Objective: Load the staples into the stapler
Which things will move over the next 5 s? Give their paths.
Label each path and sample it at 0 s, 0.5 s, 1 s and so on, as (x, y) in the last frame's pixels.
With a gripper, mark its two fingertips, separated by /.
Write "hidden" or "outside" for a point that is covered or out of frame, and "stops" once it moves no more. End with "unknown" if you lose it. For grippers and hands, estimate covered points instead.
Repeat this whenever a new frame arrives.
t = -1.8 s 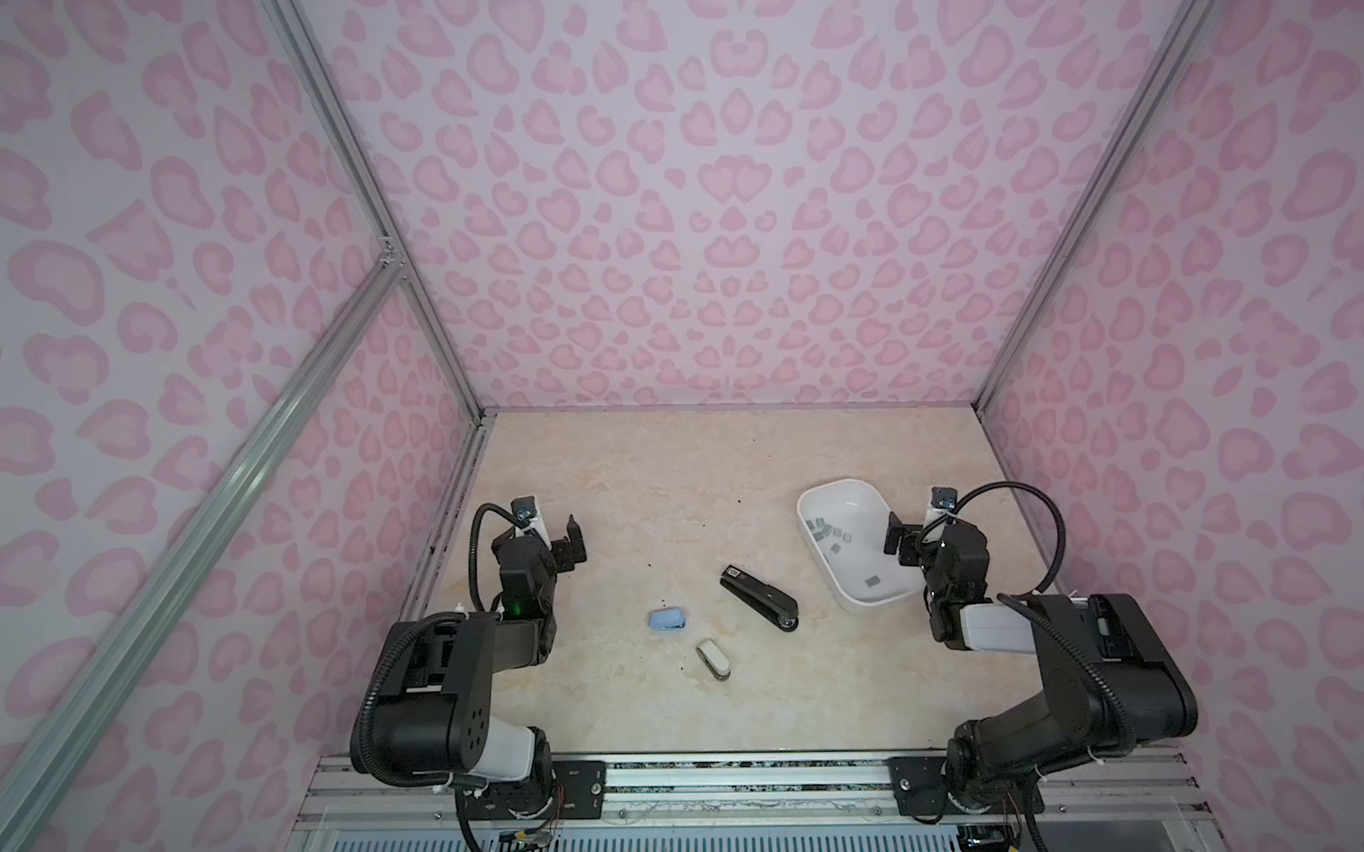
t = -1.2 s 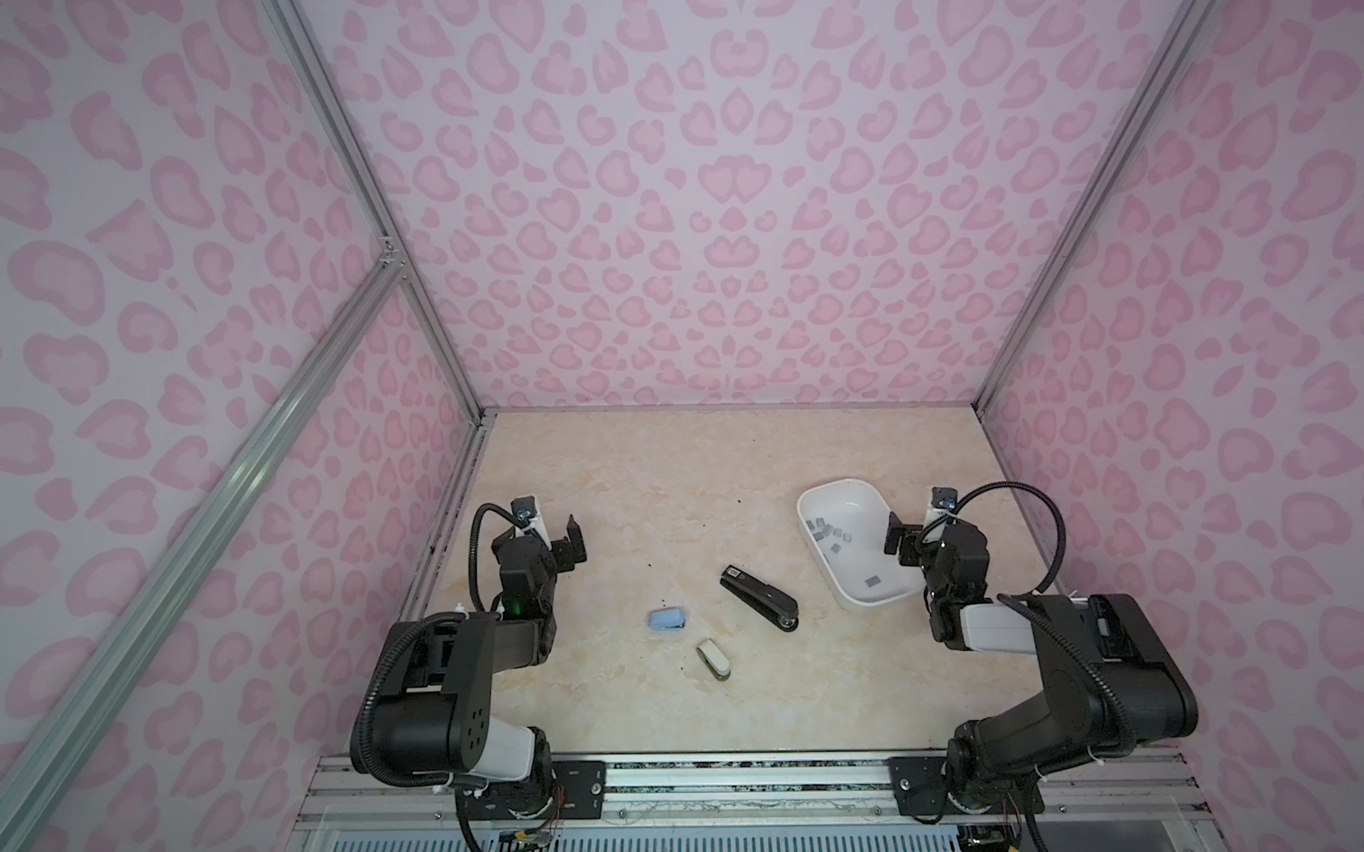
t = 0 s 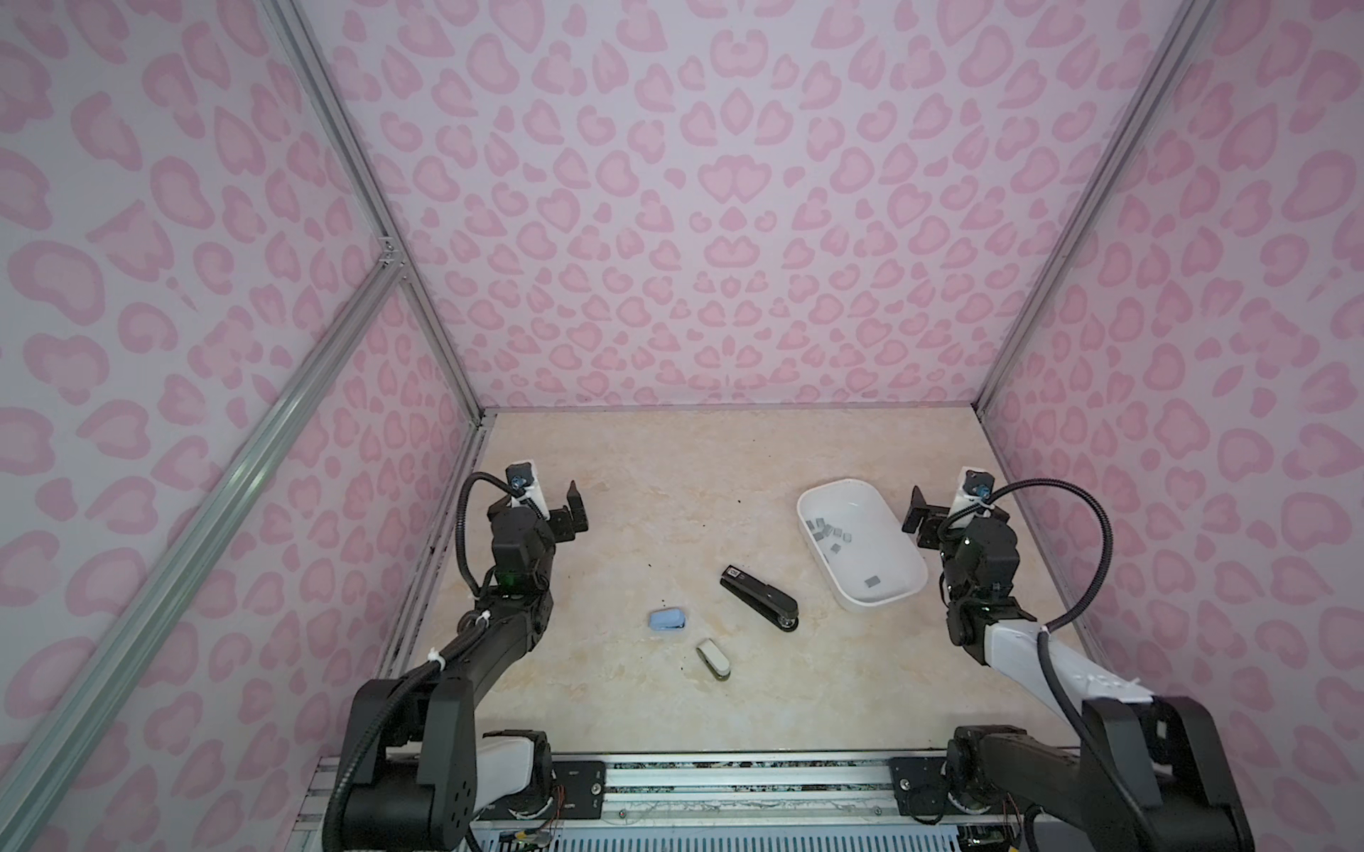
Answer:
robot's left gripper: (518, 493)/(573, 486) (551, 495)/(603, 499) (559, 519)/(604, 516) (582, 516)/(625, 520) (666, 537)/(702, 574) (705, 560)/(729, 605) (728, 564)/(747, 608) (747, 560)/(767, 599) (756, 553)/(774, 590) (768, 563)/(779, 602) (782, 574)/(788, 602)
robot's right gripper: (916, 489)/(974, 497) (980, 522)/(1008, 541) (811, 594)/(848, 584) (781, 629)/(818, 616) (803, 646)/(830, 642) (793, 632)/(815, 628) (797, 610)/(812, 609) (794, 598)/(808, 598) (822, 557)/(842, 559) (860, 533)/(889, 538) (890, 567)/(920, 576)

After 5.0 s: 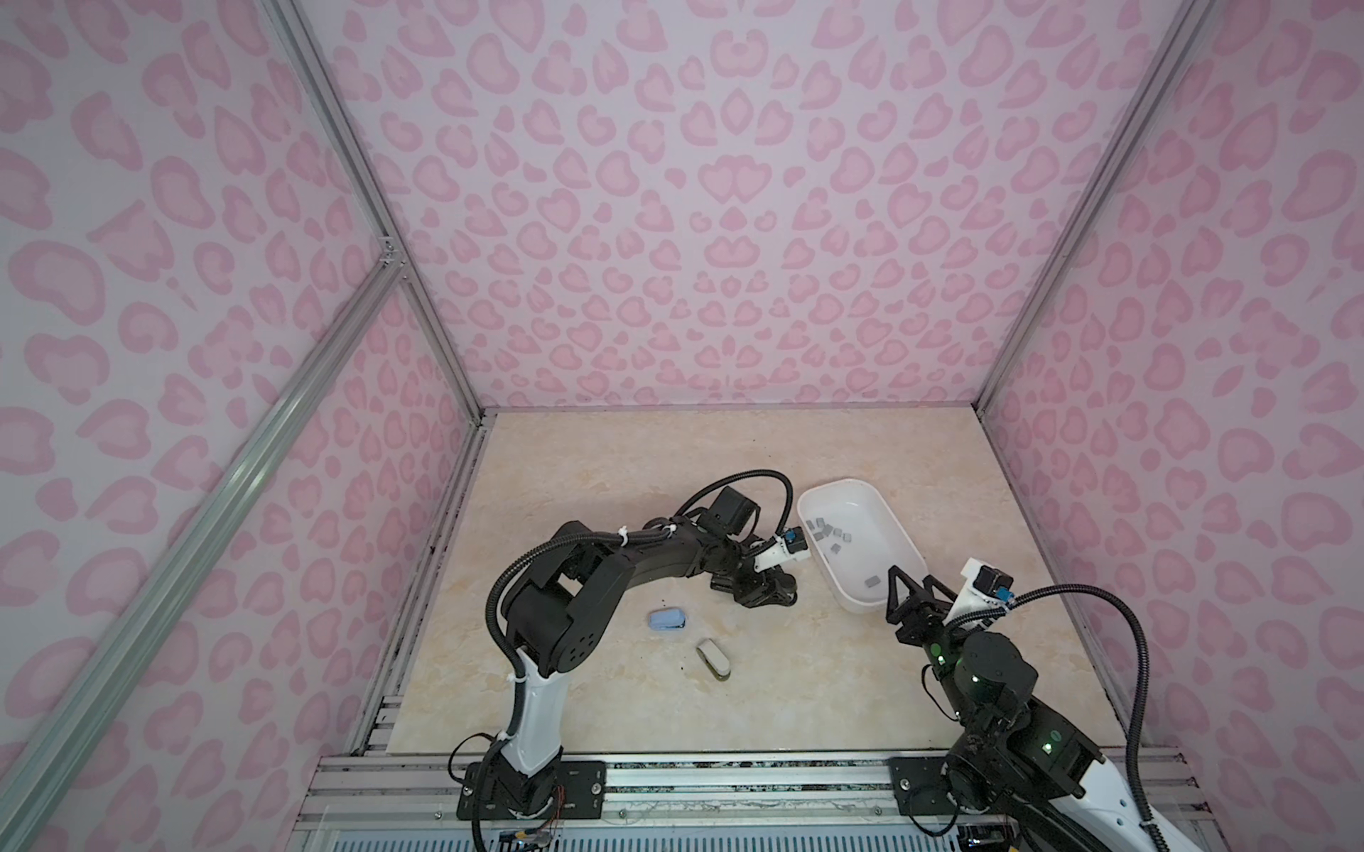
robot's left gripper: (782, 574)/(788, 601) (787, 586)/(790, 600) (785, 578)/(789, 592) (781, 561)/(786, 576) (779, 556)/(785, 571) (776, 541)/(783, 557) (772, 547)/(778, 564) (751, 558)/(758, 576) (744, 551)/(752, 568) (755, 544)/(762, 560) (746, 553)/(752, 570)
robot's right gripper: (891, 569)/(922, 577) (873, 569)/(907, 577) (836, 563)/(866, 568) (811, 555)/(828, 558) (787, 547)/(802, 550) (777, 555)/(787, 557) (773, 551)/(777, 552) (779, 556)/(781, 557) (777, 544)/(791, 548) (804, 546)/(822, 547) (785, 540)/(799, 541)

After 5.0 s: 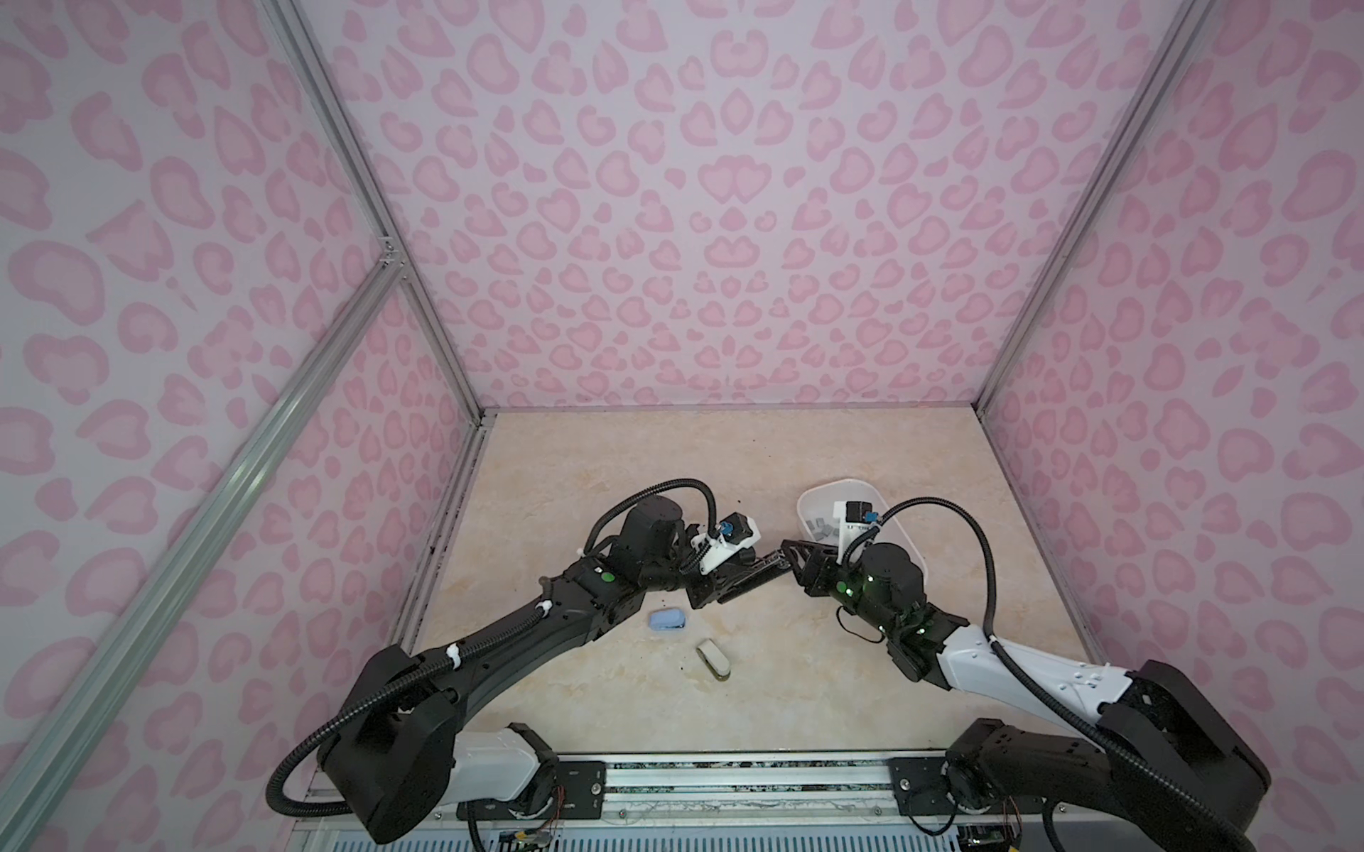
black stapler: (750, 575) (744, 579) (746, 590) (748, 601) (746, 609) (744, 618) (737, 620) (731, 620) (734, 609) (735, 597) (735, 584)
robot's left gripper: (746, 553)/(752, 570) (747, 563)/(752, 580) (759, 576)/(762, 593) (756, 583)/(759, 601) (756, 586)/(758, 604) (748, 587)/(749, 606) (741, 587)/(741, 607) (728, 583)/(728, 604) (701, 564)/(702, 585) (687, 540)/(691, 559) (661, 488)/(683, 523)
robot's right gripper: (783, 544)/(796, 545) (806, 554)/(836, 537) (772, 579)/(786, 555) (766, 590)/(771, 579) (763, 604)/(770, 588) (759, 626)/(766, 606) (754, 627)/(757, 616) (749, 629)/(751, 621) (755, 618)/(757, 610) (763, 612)/(766, 605) (765, 618)/(768, 612)

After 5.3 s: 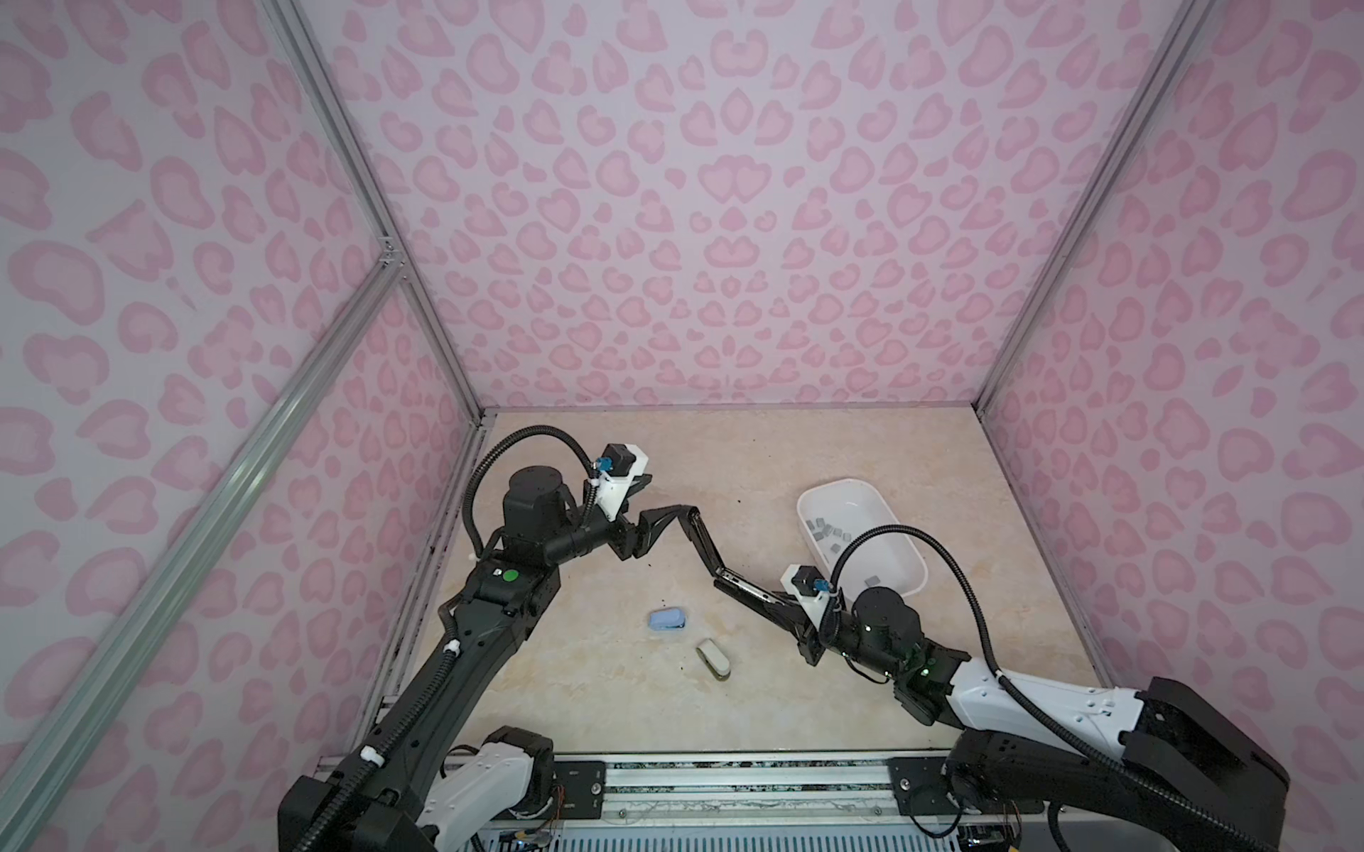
black stapler: (735, 577) (754, 579) (754, 584) (755, 581) (762, 572) (767, 563) stops
robot's left gripper: (654, 480)/(681, 510) (719, 503)/(746, 526) (722, 491)/(751, 508) (708, 490)/(737, 502) (702, 494)/(731, 507) (660, 502)/(697, 518) (590, 534)/(642, 534) (607, 531)/(661, 535) (604, 557)/(655, 561) (613, 547)/(663, 555) (613, 544)/(663, 553)
robot's right gripper: (765, 604)/(769, 598) (772, 597)/(777, 592) (775, 609)/(781, 604) (773, 605)/(779, 601) (777, 602)/(783, 599) (781, 594)/(788, 592) (773, 567)/(803, 559) (801, 561)/(827, 552) (721, 687)/(746, 648) (707, 667)/(734, 633) (709, 666)/(731, 638)

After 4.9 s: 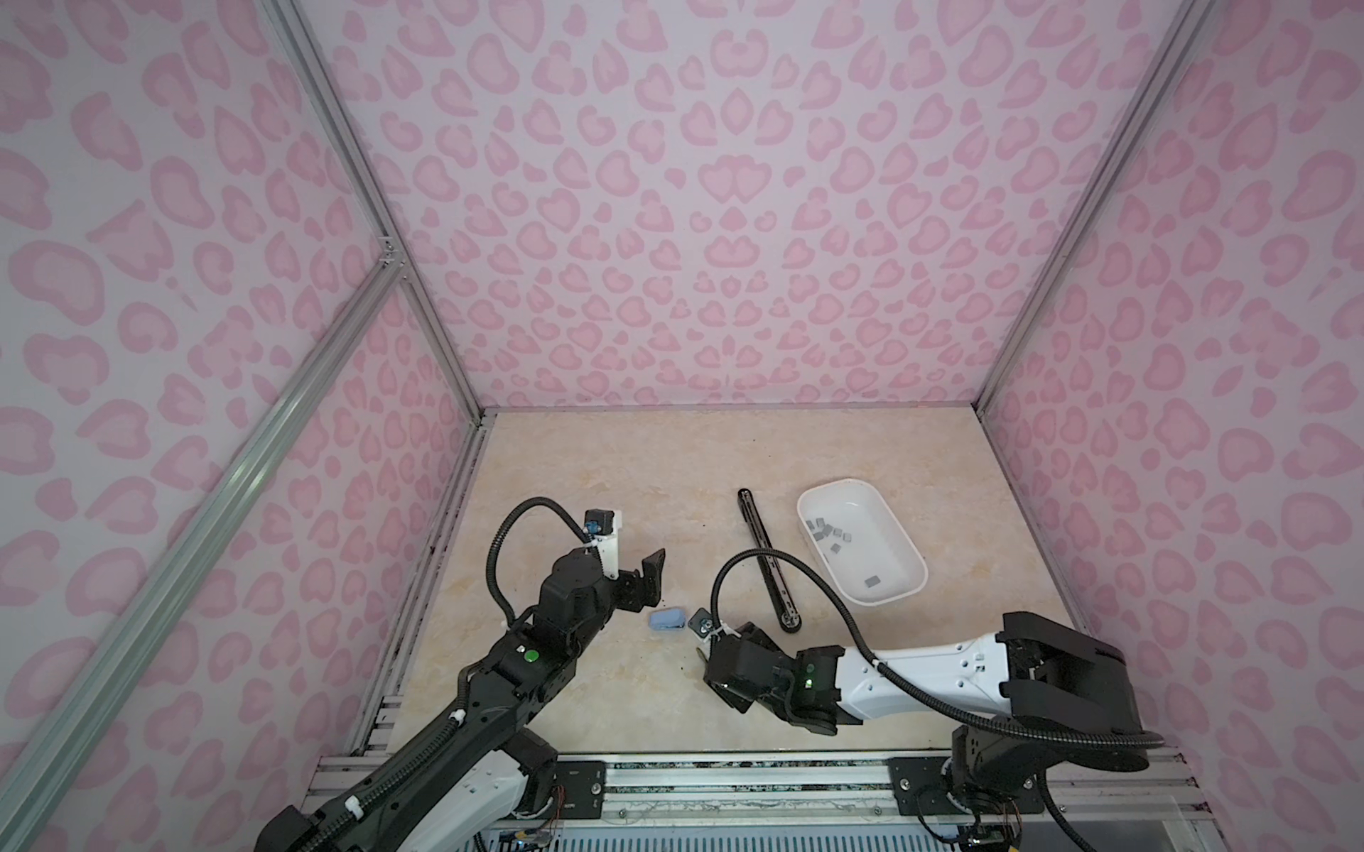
small white stapler: (714, 658) (714, 658) hidden (725, 648) (727, 643) hidden hidden hidden hidden (752, 601) (751, 598)
robot's left gripper: (613, 544)/(663, 552) (615, 548)/(665, 558) (636, 556)/(682, 570) (650, 571)/(694, 587) (694, 610)/(732, 634) (714, 613)/(748, 638) (723, 622)/(744, 638) (727, 628)/(743, 641) (733, 621)/(744, 630) (752, 586)/(762, 595) (753, 588)/(762, 599)
robot's right gripper: (708, 667)/(732, 637) (719, 662)/(741, 635) (731, 648)/(754, 622) (742, 635)/(766, 611) (803, 554)/(836, 546) (828, 544)/(862, 540) (831, 547)/(865, 542) (827, 550)/(861, 544) (792, 562)/(822, 552) (785, 568)/(812, 556) (766, 575)/(787, 562)

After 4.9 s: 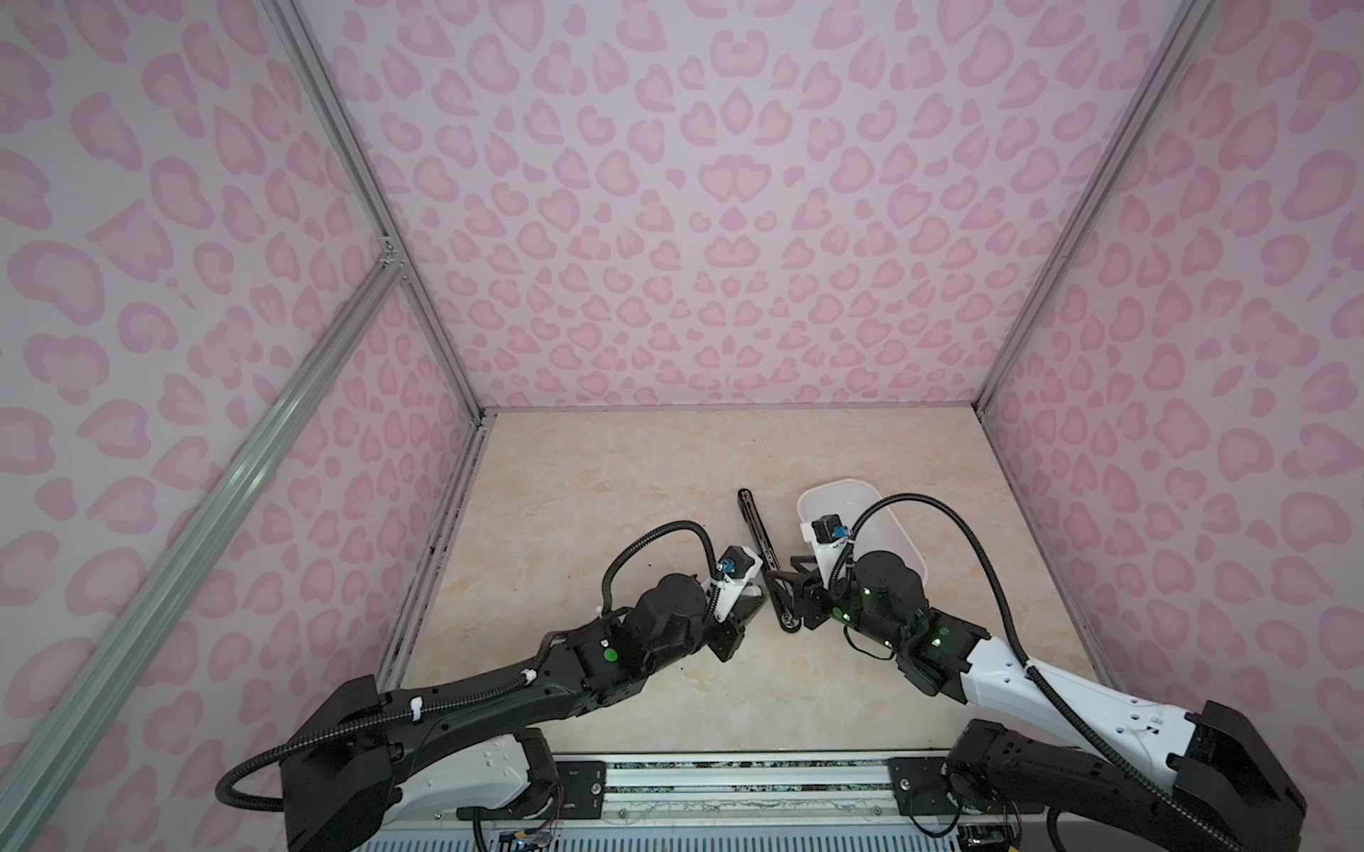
small white stapler: (750, 599) (754, 597) (748, 596) (737, 599) (720, 601) (716, 603) (732, 624) (745, 639) stops
robot's left gripper: (752, 587)/(762, 598) (757, 591)/(767, 601) (749, 588)/(759, 599) (736, 588)/(747, 598) (724, 580)/(734, 590) (720, 581)/(730, 591) (738, 606)/(744, 620) (762, 625)/(767, 641) stops
robot's right gripper: (767, 574)/(789, 561) (765, 578)/(785, 564) (747, 583)/(764, 571) (739, 589)/(756, 576) (723, 608)/(736, 593) (739, 604)/(757, 583) (743, 661)/(753, 611) (725, 679)/(726, 633) (732, 675)/(732, 638) (730, 670)/(729, 644) (729, 668)/(729, 652)

